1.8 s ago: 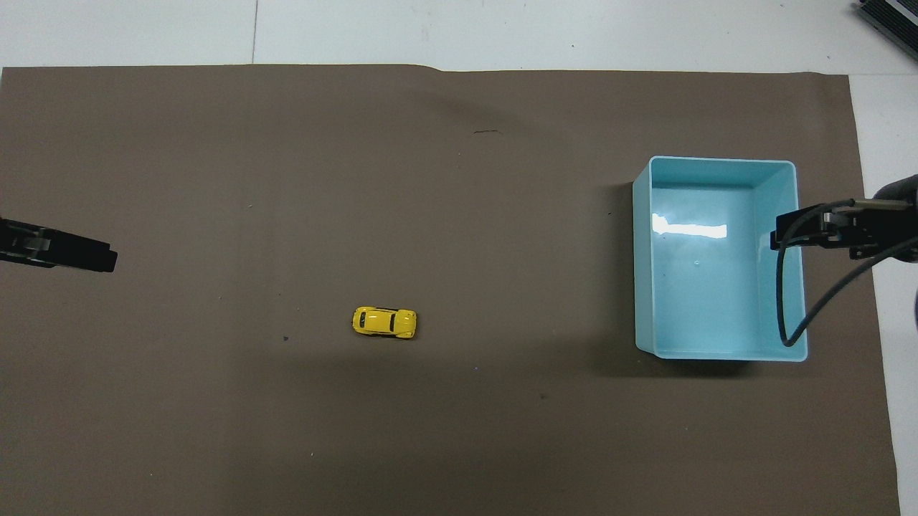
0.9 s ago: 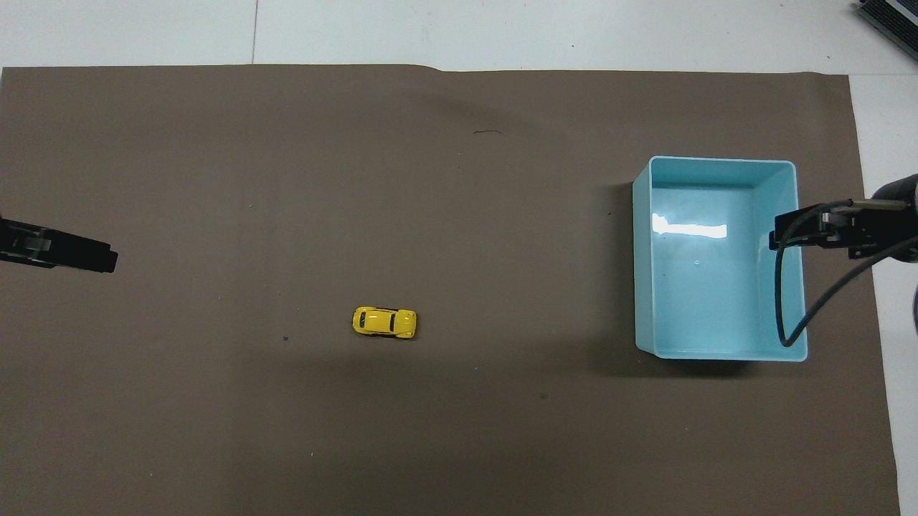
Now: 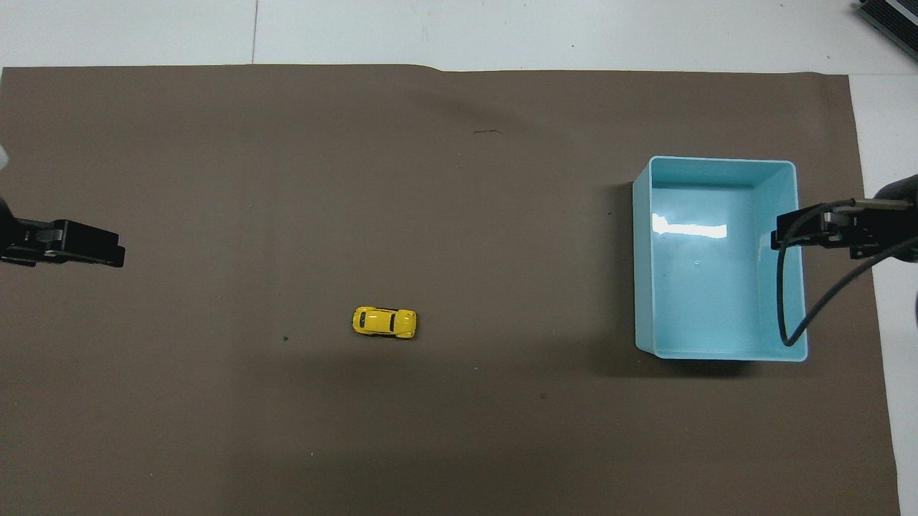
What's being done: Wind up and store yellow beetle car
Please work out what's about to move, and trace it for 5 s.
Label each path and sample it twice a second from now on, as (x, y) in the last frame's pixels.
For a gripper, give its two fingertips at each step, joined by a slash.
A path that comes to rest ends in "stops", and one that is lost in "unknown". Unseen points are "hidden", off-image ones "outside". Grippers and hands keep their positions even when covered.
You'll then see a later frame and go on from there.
yellow beetle toy car: (384, 322) (384, 322) (384, 322) (384, 322) (384, 322) (384, 322) (384, 322) (384, 322) (383, 319) (364, 309) (327, 298)
robot's left gripper: (115, 256)/(32, 257) (126, 242)/(46, 275) (170, 233)/(110, 290) (228, 239)/(193, 302) (264, 248)/(249, 311) (323, 264)/(320, 324) (370, 280)/(372, 334) (379, 294)/(382, 346) (382, 304)/(383, 328) (367, 298)/(369, 322) (323, 282)/(326, 306)

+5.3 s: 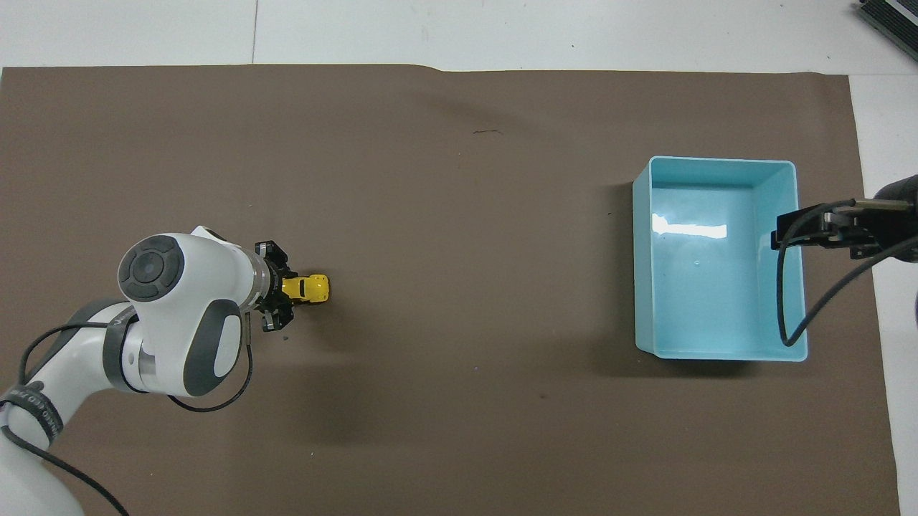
yellow beetle toy car: (297, 290) (294, 288) (388, 285) (535, 278) (594, 271) stops
robot's left gripper: (292, 275)/(295, 299) (288, 273)/(292, 299) (279, 242)/(284, 295) (279, 242)/(284, 294) (278, 242)/(284, 294) (278, 242)/(283, 294) (278, 242)/(283, 294) (276, 232)/(282, 285) (255, 208)/(264, 263) (222, 214)/(225, 273) (203, 229)/(191, 288)
robot's right gripper: (851, 249)/(777, 241) (851, 249)/(777, 241) (851, 249)/(777, 241) (851, 249)/(777, 241) (851, 249)/(777, 241) (851, 249)/(777, 241) (857, 250)/(783, 241) (837, 247)/(763, 240) (797, 237)/(727, 230) (750, 250)/(685, 224) (713, 269)/(663, 224)

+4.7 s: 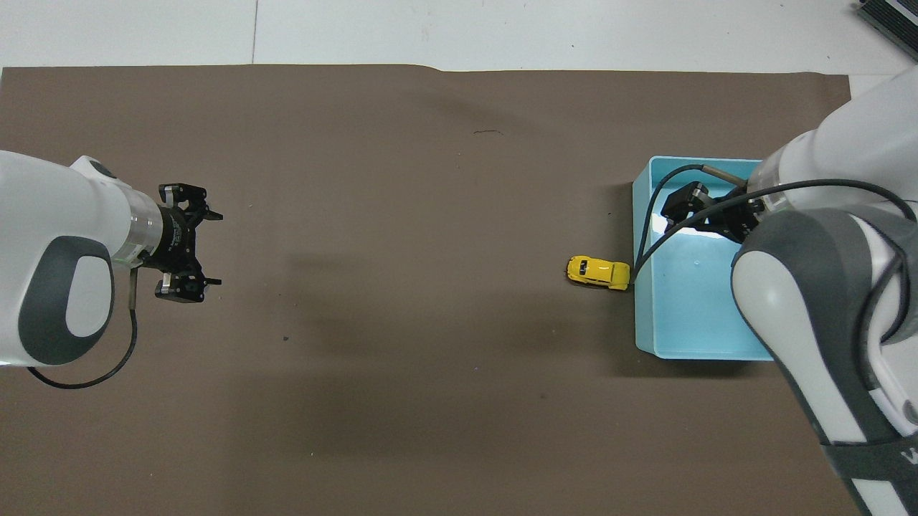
yellow beetle toy car: (598, 272) (598, 272) (598, 272) (598, 272) (598, 272) (598, 272) (599, 273) (592, 268) (592, 255) (617, 247) (682, 247)
robot's left gripper: (213, 219)/(212, 279) (203, 239)/(180, 296) (200, 241)/(158, 289) (189, 218)/(140, 264) (174, 231)/(110, 251) (133, 249)/(62, 242) (103, 265)/(22, 246) (107, 273)/(27, 254) (110, 263)/(31, 249) (115, 263)/(34, 254) (120, 255)/(41, 245)
robot's right gripper: (730, 260)/(669, 230) (701, 271)/(659, 220) (674, 279)/(651, 222) (640, 284)/(629, 228) (610, 281)/(607, 229) (595, 293)/(594, 243) (598, 294)/(597, 256) (592, 282)/(592, 258) (594, 264)/(591, 238) (625, 255)/(614, 229) (694, 246)/(674, 225)

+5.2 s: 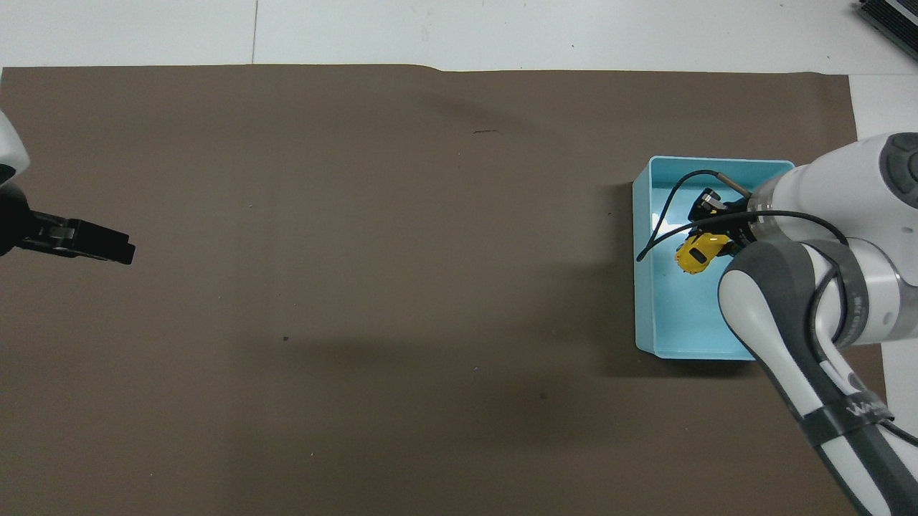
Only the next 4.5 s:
yellow beetle toy car: (707, 247) (720, 263) (729, 273) (713, 284) stops
robot's left gripper: (124, 253)/(46, 244) (124, 253)/(46, 244) (125, 253)/(47, 244) (107, 250)/(27, 243) (107, 250)/(26, 243) (107, 250)/(27, 243) (107, 250)/(27, 243) (104, 237)/(23, 234) stops
robot's right gripper: (716, 249)/(693, 231) (731, 264)/(705, 255) (739, 272)/(714, 271) (722, 281)/(697, 281) (742, 263)/(690, 264) (775, 232)/(718, 230) (816, 224)/(750, 219) (863, 228)/(789, 220) (871, 234)/(794, 227) (869, 234)/(793, 227)

